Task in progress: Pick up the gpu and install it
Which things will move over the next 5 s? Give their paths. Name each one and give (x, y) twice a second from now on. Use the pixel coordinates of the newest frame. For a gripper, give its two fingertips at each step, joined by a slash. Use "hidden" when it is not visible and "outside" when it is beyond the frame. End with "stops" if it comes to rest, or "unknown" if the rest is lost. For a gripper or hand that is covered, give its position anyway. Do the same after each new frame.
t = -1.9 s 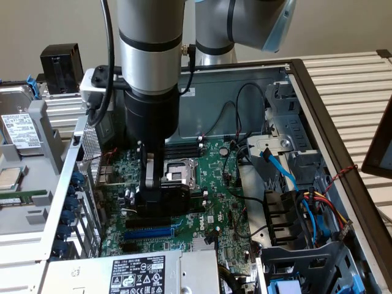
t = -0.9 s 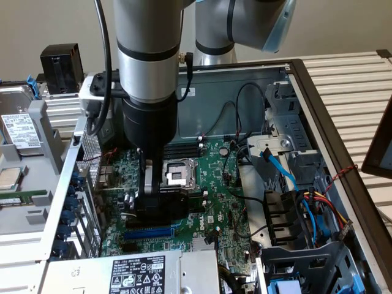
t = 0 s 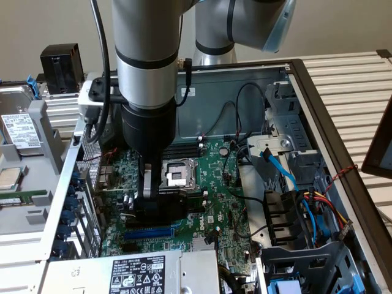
robot gripper: (148, 213)/(148, 205) (147, 215)/(147, 206) (146, 216)/(147, 207) (145, 217)/(146, 208) (145, 218)/(145, 209) (145, 219)/(145, 210) (145, 220)/(145, 211) stops

